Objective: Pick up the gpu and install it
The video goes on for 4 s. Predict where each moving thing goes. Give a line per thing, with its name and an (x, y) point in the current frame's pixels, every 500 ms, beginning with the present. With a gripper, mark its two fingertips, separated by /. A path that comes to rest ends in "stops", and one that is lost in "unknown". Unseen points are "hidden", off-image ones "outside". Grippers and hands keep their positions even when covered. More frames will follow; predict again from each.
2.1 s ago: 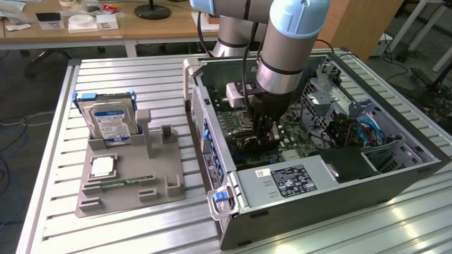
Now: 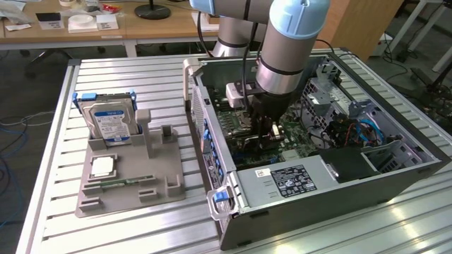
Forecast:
gripper: (254, 137)/(260, 151) (254, 135)/(260, 149) (255, 131)/(261, 145) (256, 128)/(263, 142) (257, 124)/(264, 139) (258, 121)/(265, 135) (258, 120)/(265, 134) (258, 119)/(265, 134) (260, 116)/(266, 130)

